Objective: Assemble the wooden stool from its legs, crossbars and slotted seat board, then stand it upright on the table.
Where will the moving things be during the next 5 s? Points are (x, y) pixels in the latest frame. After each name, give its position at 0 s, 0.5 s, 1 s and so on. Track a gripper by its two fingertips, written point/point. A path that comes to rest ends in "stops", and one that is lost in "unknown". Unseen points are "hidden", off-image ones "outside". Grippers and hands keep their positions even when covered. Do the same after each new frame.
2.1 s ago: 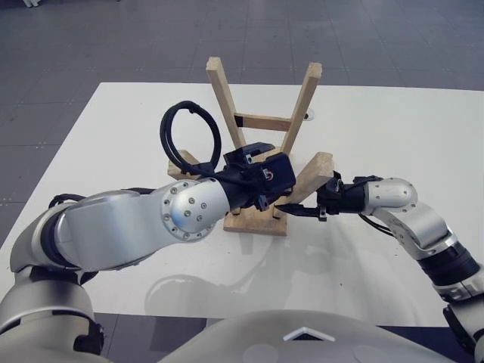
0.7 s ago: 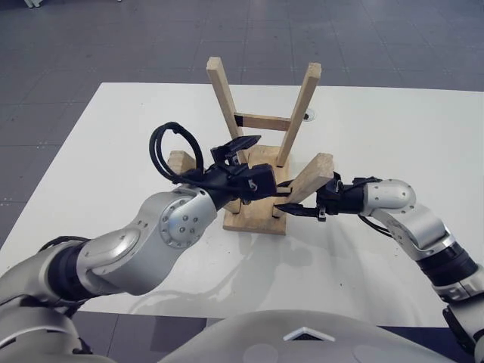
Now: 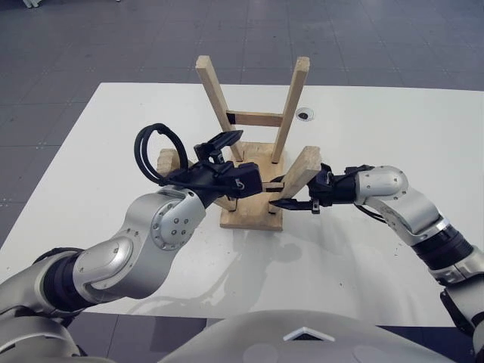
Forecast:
wooden stool: (249, 154) (248, 153) (248, 153) (247, 152) (247, 152) (247, 152) (248, 151) (256, 148) (263, 144) (265, 145) (268, 146)
left gripper: (243, 131)/(255, 174) (250, 128)/(266, 168) (256, 124)/(277, 162) (263, 121)/(287, 157) (252, 139)/(280, 161) (237, 118)/(264, 127) (219, 63)/(238, 63) (212, 111)/(227, 114) (206, 159)/(216, 165) (205, 160)/(214, 165) (204, 161)/(213, 166)
right gripper: (271, 181)/(268, 202) (270, 180)/(268, 201) (270, 180)/(267, 200) (269, 179)/(266, 200) (269, 179)/(266, 200) (268, 179)/(266, 200) (269, 178)/(266, 199) (276, 175)/(273, 196) (283, 172)/(280, 193) (286, 171)/(283, 193) (288, 171)/(286, 192)

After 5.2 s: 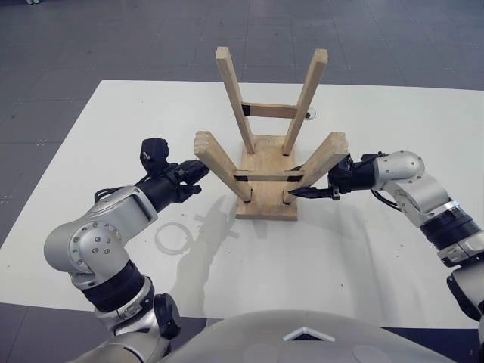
wooden stool: (268, 146) (274, 149) (268, 145) (268, 143) (270, 141) (271, 139) (271, 139) (274, 138) (278, 137) (279, 137) (281, 147)
left gripper: (204, 161)/(212, 166) (206, 162)/(212, 168) (214, 164)/(223, 170) (221, 170)/(235, 178) (228, 177)/(247, 186) (235, 184)/(259, 195) (233, 185)/(257, 196) (230, 188)/(254, 197) (227, 190)/(251, 199) (215, 182)/(237, 191) (207, 174)/(228, 181)
right gripper: (290, 170)/(287, 192) (309, 187)/(306, 213) (311, 170)/(304, 193) (324, 130)/(309, 147) (341, 87)/(317, 98) (358, 43)/(325, 48) outside outside (377, 20)/(343, 22) (334, 111)/(307, 131) (284, 131)/(261, 161)

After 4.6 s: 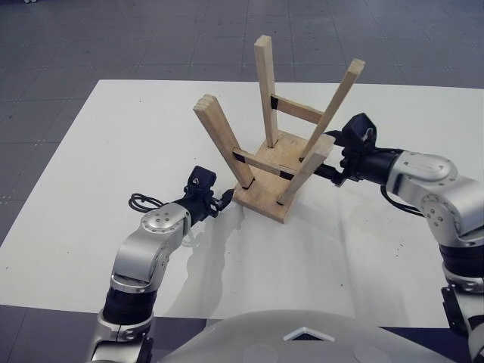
wooden stool: (279, 138) (281, 149) (279, 148) (278, 148) (278, 148) (285, 153) (290, 178) (289, 202) (286, 184) (284, 172) (284, 172)
left gripper: (212, 179)/(234, 189) (206, 172)/(227, 179) (171, 105)/(198, 126) (230, 141)/(246, 180) (248, 160)/(262, 191) (241, 159)/(252, 182) (229, 162)/(237, 180) (215, 167)/(219, 183) (202, 163)/(202, 177) (197, 182)/(196, 202) (223, 195)/(227, 224)
right gripper: (323, 133)/(299, 159) (274, 131)/(252, 161) outside (400, 103)/(400, 126) (367, 121)/(364, 162) (343, 146)/(345, 174) (333, 162)/(343, 171) (346, 154)/(357, 154) (371, 129)/(373, 130) (379, 162)/(385, 181) (337, 215)/(340, 255)

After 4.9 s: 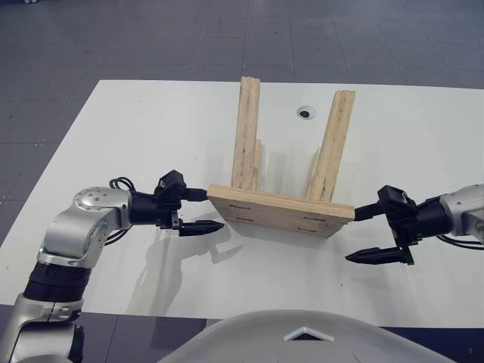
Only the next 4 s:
wooden stool: (284, 172) (284, 172) (281, 169) (293, 179) (296, 168) (287, 148) stops
left gripper: (222, 195)/(225, 225) (227, 194)/(238, 220) (221, 194)/(228, 211) (207, 170)/(212, 178) (207, 141)/(209, 135) (210, 113)/(210, 92) (178, 108)/(180, 93) (130, 105)/(157, 106) (161, 136)/(194, 135)
right gripper: (340, 218)/(345, 258) (325, 206)/(319, 243) (331, 199)/(325, 219) (363, 173)/(358, 182) (363, 143)/(357, 135) (343, 117)/(334, 94) (361, 118)/(350, 83) (384, 97)/(370, 94) (378, 126)/(347, 126)

